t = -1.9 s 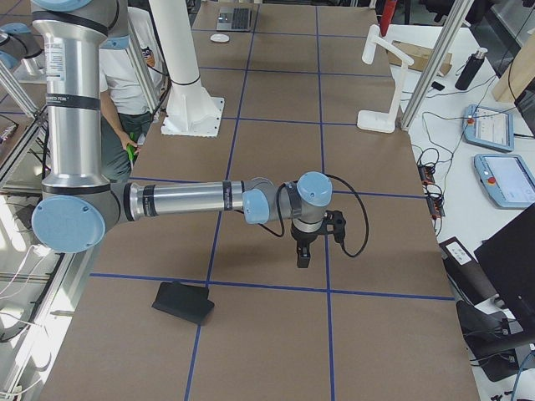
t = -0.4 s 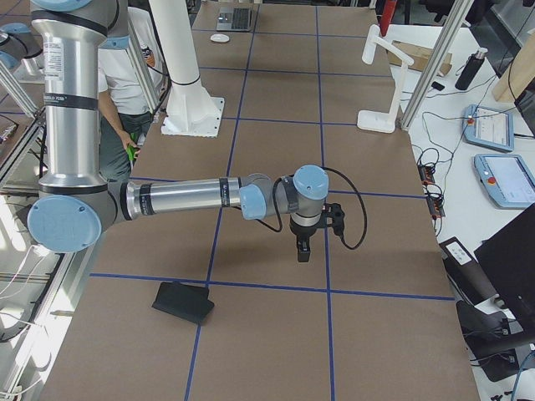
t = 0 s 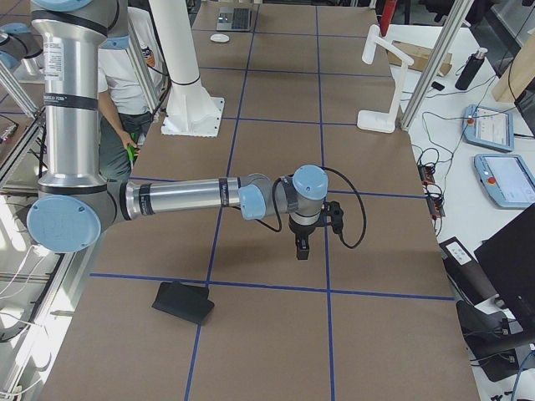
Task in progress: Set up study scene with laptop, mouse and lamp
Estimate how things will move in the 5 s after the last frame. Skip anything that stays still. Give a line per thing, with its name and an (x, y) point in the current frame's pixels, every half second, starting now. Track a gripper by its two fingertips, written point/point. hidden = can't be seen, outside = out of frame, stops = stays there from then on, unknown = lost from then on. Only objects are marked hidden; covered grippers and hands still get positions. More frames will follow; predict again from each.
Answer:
grey laptop: (237, 17) (237, 17) (237, 17) (237, 17) (237, 17) (237, 17) (237, 17) (238, 16) (245, 16) (252, 15) (274, 15)

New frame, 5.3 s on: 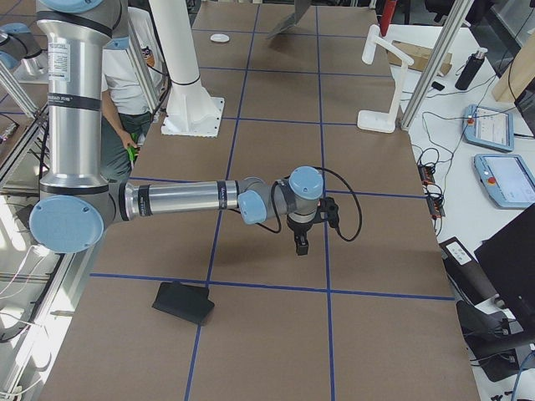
grey laptop: (292, 15) (306, 34) (306, 60) (306, 86) (307, 107) (309, 108) (311, 108) (313, 107) (315, 107) stops
robot's left gripper: outside outside (312, 23)/(313, 23) (313, 56)/(314, 56) (326, 72)/(327, 72) (329, 75)/(330, 75) (332, 74)/(333, 74) (334, 73)/(335, 73) (335, 74)/(336, 74) (335, 74)/(338, 74) (320, 65)/(336, 64)

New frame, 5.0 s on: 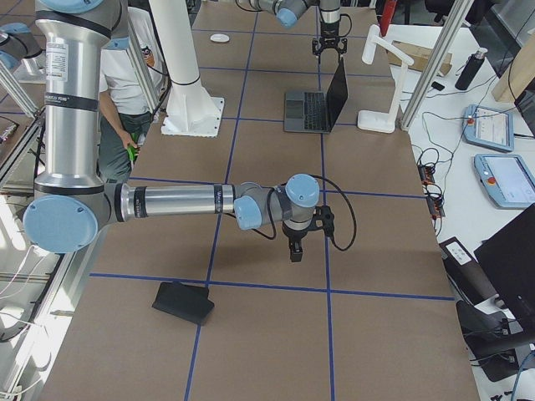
robot's left gripper: (321, 65)/(336, 64) (295, 44)/(313, 44) (279, 29)/(291, 34) (273, 18)/(278, 25) (272, 10)/(274, 18) stops
robot's right gripper: (290, 232)/(294, 258) (292, 228)/(296, 253) (272, 246)/(279, 271) (243, 284)/(255, 310) (217, 291)/(226, 317) (203, 284)/(212, 310) (206, 277)/(217, 301) (214, 279)/(228, 302) (223, 285)/(241, 306) (211, 287)/(226, 310) (202, 291)/(215, 315)

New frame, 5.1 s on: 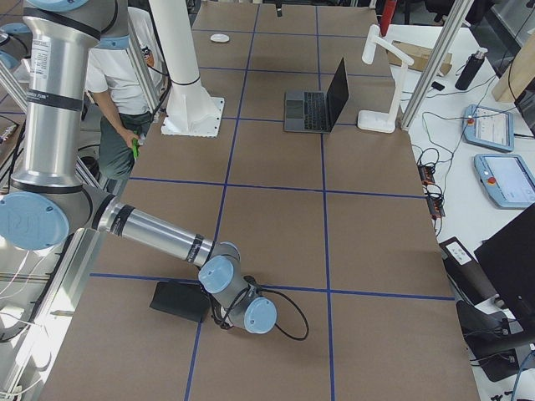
robot's right gripper: (202, 290)/(214, 314) (200, 287)/(211, 311) (197, 288)/(208, 311) (194, 289)/(206, 313) (195, 290)/(208, 313) (190, 292)/(203, 315) (191, 291)/(203, 314) (187, 289)/(198, 313) (191, 281)/(201, 305) (194, 279)/(203, 300) (197, 285)/(200, 293)

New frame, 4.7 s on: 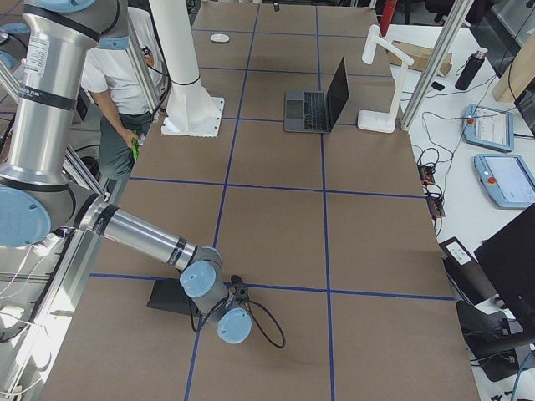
black mouse pad: (177, 297) (178, 297) (190, 289) (229, 263) (268, 237) (303, 212) (311, 197) (318, 184) (318, 177) (318, 170) (315, 167)
robot's right gripper: (195, 283)/(200, 295) (198, 288)/(199, 289) (206, 281)/(206, 281) (233, 244)/(233, 244) (280, 211)/(280, 212) (312, 189)/(312, 189) (324, 172)/(324, 172) (326, 155)/(326, 155) (326, 145)/(326, 145) (325, 142)/(326, 143) (328, 134)/(328, 141)

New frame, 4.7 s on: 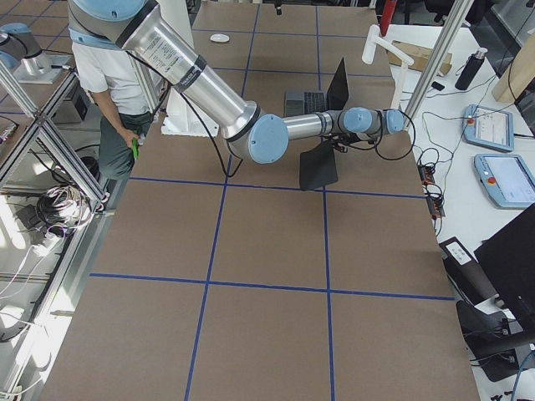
robot's left gripper: (273, 7)/(275, 14) (272, 6)/(274, 13) (271, 6)/(274, 13) (269, 6)/(272, 14) (264, 8)/(264, 17) (262, 14)/(260, 23) (254, 14)/(250, 20) (242, 6)/(240, 12) (237, 6)/(237, 12) (238, 13)/(238, 20) (237, 23)/(236, 30)
robot's right gripper: (326, 137)/(327, 143) (329, 131)/(330, 139) (340, 130)/(341, 141) (331, 154)/(332, 166) (326, 185)/(328, 197) (320, 200)/(324, 215) (320, 201)/(325, 217) (320, 195)/(328, 216) (318, 192)/(326, 214) stops

